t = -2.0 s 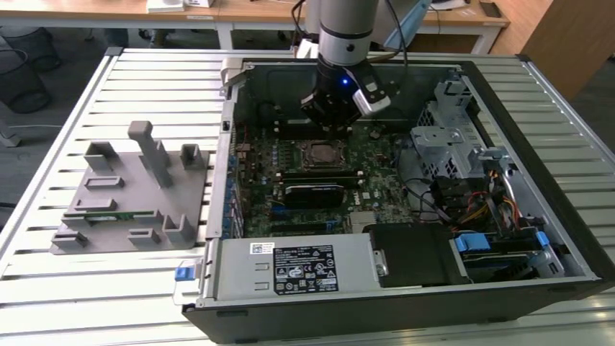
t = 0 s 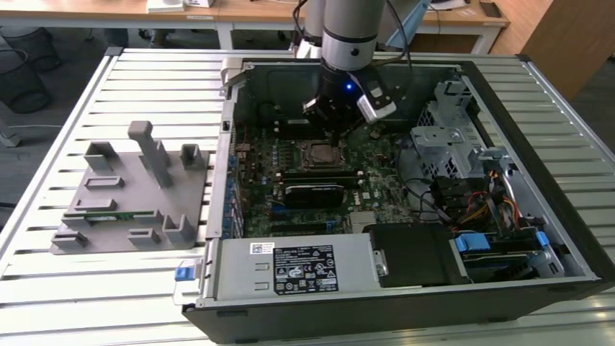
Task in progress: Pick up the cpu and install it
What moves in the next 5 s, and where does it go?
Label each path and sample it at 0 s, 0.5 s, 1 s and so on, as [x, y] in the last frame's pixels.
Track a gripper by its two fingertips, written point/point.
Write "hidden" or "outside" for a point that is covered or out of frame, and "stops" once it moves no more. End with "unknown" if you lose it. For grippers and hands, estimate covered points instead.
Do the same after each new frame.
gripper: [333, 146]/[333, 146] [334, 141]/[334, 141] [335, 144]/[334, 144] [335, 147]/[335, 147] [335, 148]/[335, 148] [335, 151]/[335, 151] [336, 153]/[335, 153] [336, 156]/[336, 157] [336, 159]/[336, 159] [329, 159]/[329, 159] [328, 161]/[327, 161]

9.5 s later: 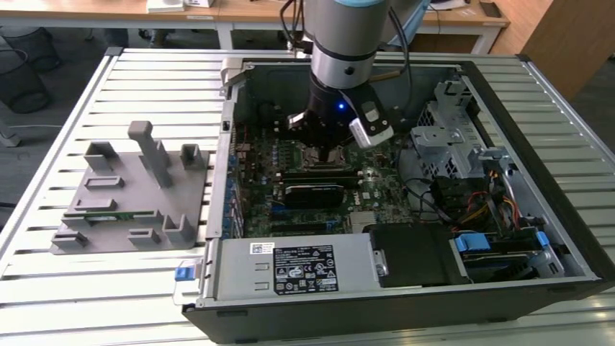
gripper: [322, 160]/[322, 160] [317, 162]/[316, 162] [316, 164]/[315, 164] [315, 165]/[315, 165] [313, 166]/[313, 166] stops

